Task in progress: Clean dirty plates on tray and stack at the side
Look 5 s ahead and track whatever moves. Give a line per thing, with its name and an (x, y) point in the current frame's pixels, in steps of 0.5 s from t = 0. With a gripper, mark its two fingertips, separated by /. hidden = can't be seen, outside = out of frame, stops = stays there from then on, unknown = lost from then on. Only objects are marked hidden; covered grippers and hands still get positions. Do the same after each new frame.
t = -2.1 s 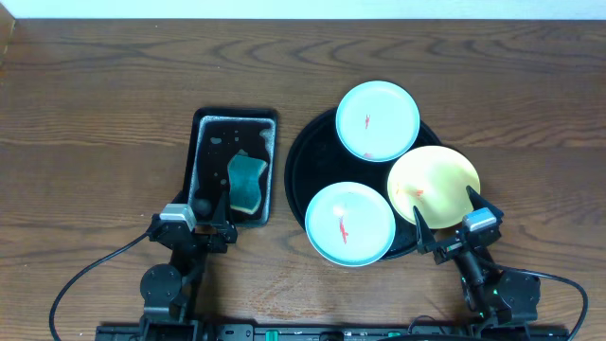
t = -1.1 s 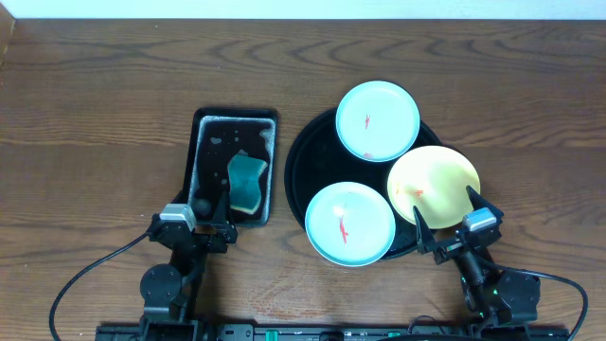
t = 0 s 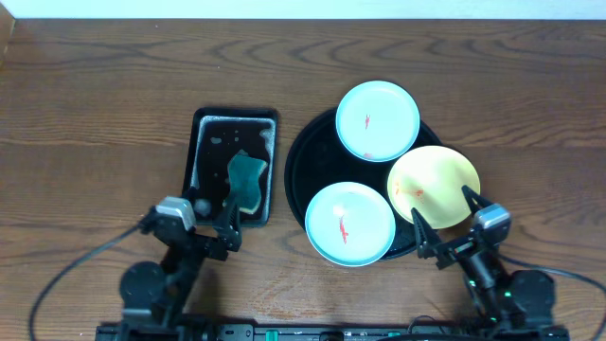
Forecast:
green and yellow sponge: (246, 184) (246, 184) (246, 184) (244, 186) (238, 189) (236, 183) (238, 187) (242, 187) (245, 178) (273, 169) (334, 175)
light blue plate: (350, 224) (350, 224) (350, 224) (350, 224) (350, 224) (349, 211) (349, 196) (349, 196) (349, 196) (344, 195) (344, 195)
robot's left gripper: (195, 187)/(236, 194) (196, 183)/(237, 176) (218, 192)/(249, 187) (242, 189)/(247, 188) (235, 187)/(237, 187) (233, 184)/(235, 183) (227, 182)/(242, 181) (231, 192)/(248, 191) (237, 196)/(239, 196) (268, 165)/(270, 165) (342, 178)/(344, 178)
robot's right gripper: (415, 208)/(462, 188) (417, 181)/(462, 174) (395, 194)/(428, 192) (387, 218)/(422, 219) (384, 222)/(404, 224) (382, 211)/(382, 211) (385, 189)/(394, 189) (385, 198)/(402, 197) (386, 202)/(403, 203) (383, 193)/(383, 193) (384, 194)/(384, 194)

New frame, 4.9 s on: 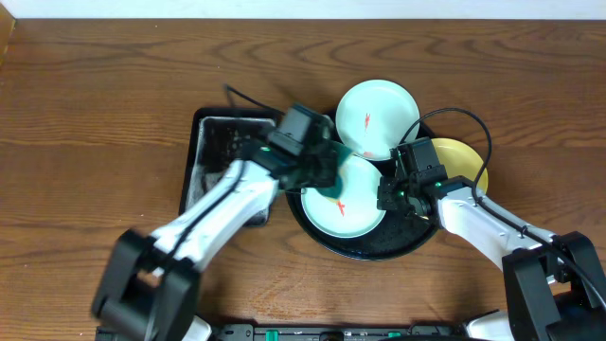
green and yellow sponge: (330, 170) (345, 187) (338, 181) (353, 185) (348, 193) (336, 186) (348, 184) (333, 195) (331, 185) (248, 163) (231, 188)
light blue plate: (344, 195) (344, 195) (342, 192) (343, 191) (344, 192) (344, 192) (344, 193) (344, 193) (344, 193) (359, 189) (381, 184)
yellow plate: (442, 179) (442, 179) (443, 191) (443, 193) (444, 190) (444, 191) (444, 191) (444, 190) (444, 190) stops
light blue plate: (378, 119) (378, 119) (389, 122) (392, 122) (390, 121) (391, 122) (391, 122) (390, 122) stops
robot's left gripper: (333, 171)/(334, 171) (341, 192)/(343, 192) (314, 188)/(316, 188) (361, 186)/(363, 186) (350, 201)/(352, 201) (315, 187)/(317, 187) (366, 186)/(368, 186) (334, 200)/(336, 200) (313, 180)/(316, 180) (241, 150)/(244, 150) (218, 172)/(234, 169)
robot's right gripper: (384, 194)/(384, 194) (384, 194)/(384, 194) (383, 197)/(383, 197) (384, 197)/(384, 197) (385, 197)/(385, 197) (384, 197)/(384, 197) (385, 197)/(385, 197) (385, 197)/(385, 197) (385, 198)/(385, 198) (402, 188)/(402, 188) (426, 178)/(426, 178)

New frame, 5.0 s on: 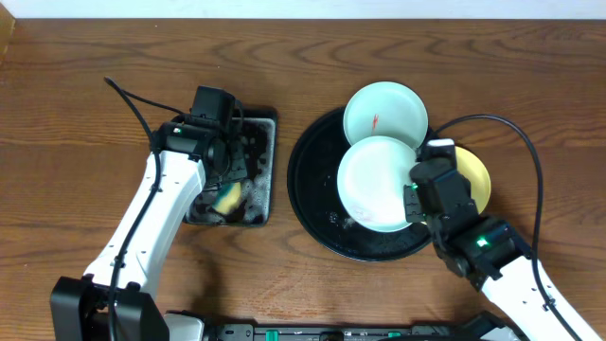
green and yellow sponge: (231, 188) (241, 197) stops
light blue plate: (381, 184) (378, 179) (375, 177) (375, 173) (375, 172) (375, 172) (376, 171) (382, 171) (389, 172) (526, 151) (539, 190)
robot's left gripper: (218, 172)/(234, 169) (212, 174)/(242, 169) (208, 176)/(248, 169) stops
robot's right gripper: (426, 178)/(426, 178) (422, 171)/(422, 171) (407, 173)/(407, 173) (408, 171)/(408, 171) (408, 171)/(408, 171) (409, 171)/(409, 171) (408, 170)/(408, 170) (418, 167)/(418, 167) (437, 165)/(437, 165) (569, 185)/(569, 185) (574, 207)/(579, 222)

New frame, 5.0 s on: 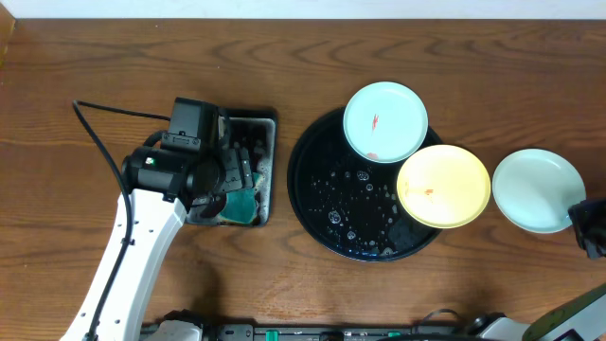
green and yellow sponge: (241, 197) (241, 197) (241, 197) (241, 197) (241, 197) (241, 197) (241, 197) (243, 196) (245, 195) (253, 192) (272, 186)
yellow plate: (444, 186) (444, 186) (441, 183) (430, 193) (381, 207) (370, 207) stops
robot's left gripper: (207, 176)/(248, 169) (207, 176)/(248, 169) (207, 176)/(248, 169) (207, 176)/(248, 169) (207, 176)/(248, 169) (207, 176)/(248, 169) (221, 187)/(256, 181) (245, 199)/(247, 199) (235, 181)/(257, 179) (248, 191)/(250, 191) (246, 175)/(248, 175)
robot's right gripper: (574, 207)/(579, 222) (498, 172)/(514, 183) (484, 192)/(485, 193) (474, 203)/(474, 203) (416, 216)/(416, 216) (405, 177)/(421, 177) (404, 183)/(420, 181) (404, 186)/(420, 185) (411, 194)/(433, 193) (410, 203)/(434, 202) (411, 197)/(425, 199)

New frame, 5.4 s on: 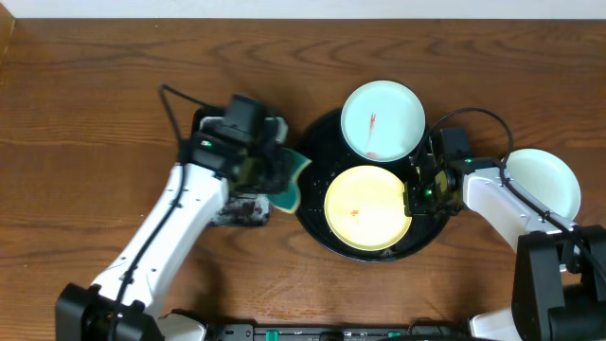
green and yellow sponge: (288, 181) (341, 197) (362, 204) (353, 201) (375, 201) (380, 212) (351, 200) (349, 199) (371, 211) (354, 197) (362, 180)
robot's left gripper: (288, 178)/(290, 178) (353, 192)/(355, 192) (364, 209)/(366, 209) (336, 197)/(338, 197) (380, 200)/(382, 200) (389, 218)/(391, 219) (337, 194)/(340, 194) (353, 194)/(355, 194) (368, 211)/(370, 212) (332, 194)/(334, 194) (330, 178)/(332, 178)

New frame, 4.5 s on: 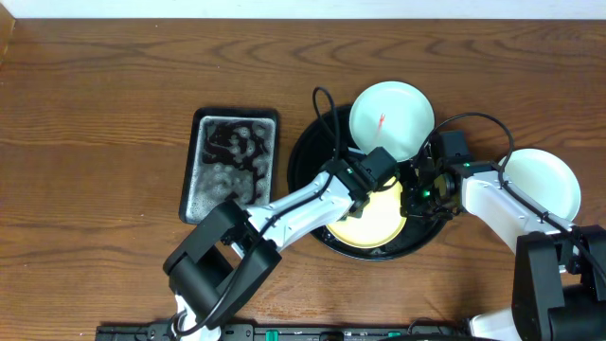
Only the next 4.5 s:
green and yellow sponge: (354, 197) (362, 180) (259, 164) (236, 179) (235, 193) stops
yellow plate: (365, 206) (365, 206) (365, 206) (374, 201) (377, 193) (371, 187) stops
robot's left gripper: (332, 194)/(334, 194) (330, 178)/(332, 178) (237, 145)/(239, 145) (225, 173)/(246, 169) (216, 170)/(253, 163) stops
robot's right gripper: (404, 210)/(404, 210) (405, 209)/(405, 209) (404, 208)/(404, 208) (419, 196)/(419, 196) (426, 187)/(426, 187) (412, 183)/(412, 183) (404, 184)/(404, 184) stops

